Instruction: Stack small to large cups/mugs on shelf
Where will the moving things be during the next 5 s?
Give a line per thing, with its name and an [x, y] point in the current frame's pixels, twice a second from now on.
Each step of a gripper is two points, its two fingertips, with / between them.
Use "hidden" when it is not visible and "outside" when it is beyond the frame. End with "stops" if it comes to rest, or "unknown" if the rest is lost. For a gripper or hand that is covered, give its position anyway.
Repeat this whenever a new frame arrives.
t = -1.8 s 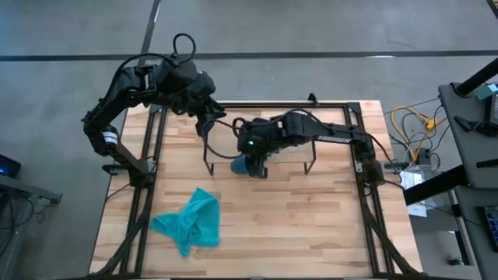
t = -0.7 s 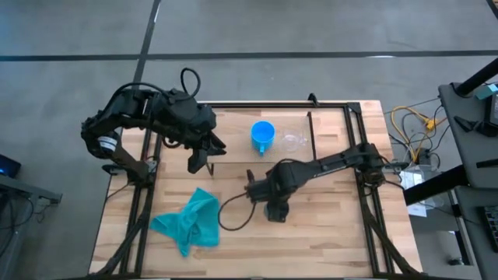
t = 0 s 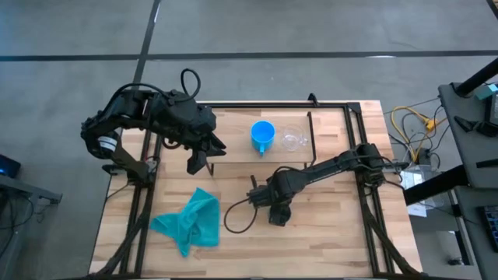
robot's left gripper: [226, 149]/[226, 154] [226, 149]/[226, 154] [226, 149]/[226, 154] [231, 155]/[232, 159] [258, 169]/[258, 173] [273, 191]/[275, 193] [269, 195]/[271, 197] [275, 203]/[278, 205] [277, 204]/[279, 206] [272, 206]/[274, 208] [269, 200]/[271, 202]
robot's right gripper: [280, 205]/[280, 205] [280, 207]/[280, 205] [271, 208]/[272, 201] [273, 192]/[274, 186] [316, 140]/[318, 135] [325, 142]/[327, 137] [331, 138]/[333, 134] [334, 136]/[335, 132] stops

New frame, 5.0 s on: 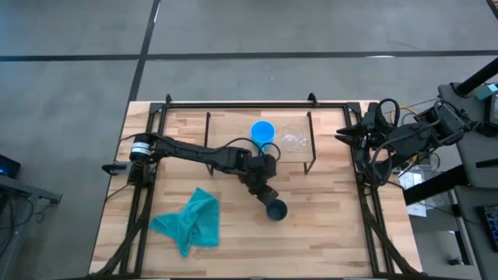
dark blue cup: [276, 209] [276, 209] [276, 209] [278, 210] [279, 210] [279, 213] [273, 211] [252, 191] [230, 152] [222, 139] [223, 136]
robot's left gripper: [269, 200]/[271, 202] [267, 199]/[269, 201] [269, 202]/[272, 204] [269, 204]/[271, 206] [271, 204]/[274, 206] [271, 205]/[273, 207] [273, 208]/[273, 208] [245, 183]/[245, 183] [221, 146]/[221, 146] [209, 128]/[209, 128] [221, 128]/[221, 128]
robot's right gripper: [335, 136]/[336, 132] [335, 136]/[336, 132] [335, 136]/[336, 132] [335, 136]/[336, 132] [335, 136]/[336, 132] [335, 136]/[336, 132] [335, 136]/[336, 132] [335, 136]/[336, 132] [331, 138]/[332, 134] [324, 142]/[325, 138] [322, 142]/[324, 138]

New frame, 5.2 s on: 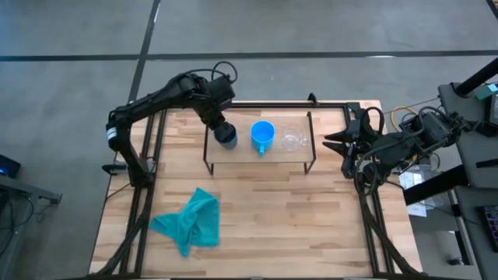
robot's left gripper: [221, 126]/[221, 126] [223, 123]/[225, 125] [228, 118]/[231, 122] [234, 112]/[237, 115] [209, 116]/[209, 119] [187, 112]/[186, 117] [153, 115]/[150, 120] [108, 127]/[104, 135] [129, 150]/[123, 157] [155, 174]/[149, 179] [164, 178]/[158, 182]
robot's right gripper: [322, 142]/[324, 138] [323, 142]/[324, 138] [323, 142]/[324, 138] [323, 142]/[324, 138] [322, 142]/[324, 138] [329, 132]/[330, 128] [363, 113]/[362, 109] [368, 114]/[368, 110] [361, 130]/[360, 126] [347, 158]/[346, 154] [336, 172]/[334, 168]

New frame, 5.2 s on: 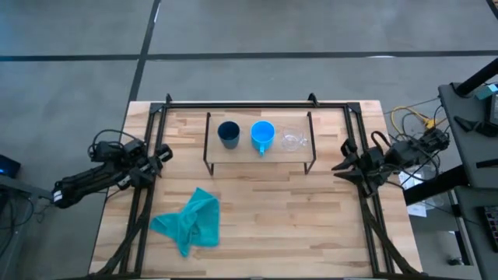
robot's right gripper: [334, 174]/[332, 170] [330, 177]/[329, 173] [324, 177]/[323, 174] stops

